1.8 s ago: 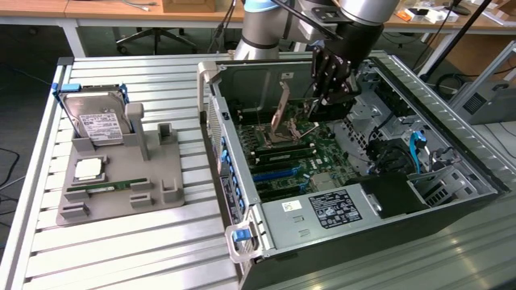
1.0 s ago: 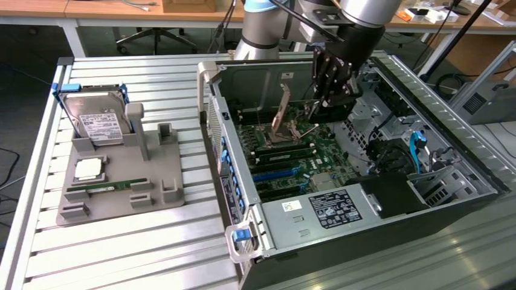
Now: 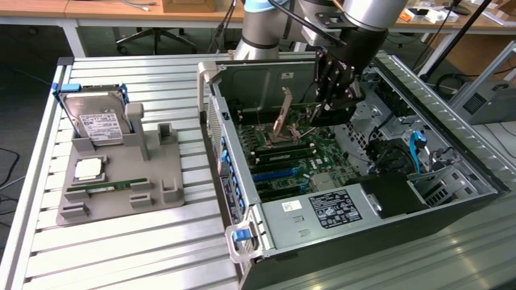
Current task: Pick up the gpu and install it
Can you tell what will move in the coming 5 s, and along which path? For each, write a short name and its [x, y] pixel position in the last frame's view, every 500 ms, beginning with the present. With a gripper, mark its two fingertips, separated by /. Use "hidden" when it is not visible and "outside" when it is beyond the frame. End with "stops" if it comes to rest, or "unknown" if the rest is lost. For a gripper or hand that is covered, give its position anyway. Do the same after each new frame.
graphics card with metal bracket: [315, 109] [316, 111] [316, 113] [318, 117] [320, 119] [321, 121] [321, 123] stops
gripper: [318, 108]/[322, 114] [319, 110]/[323, 116] [320, 111]/[324, 118] [323, 116]/[327, 122] [324, 117]/[328, 124] [325, 119]/[329, 126] [325, 120]/[329, 127] [326, 121]/[330, 128] stops

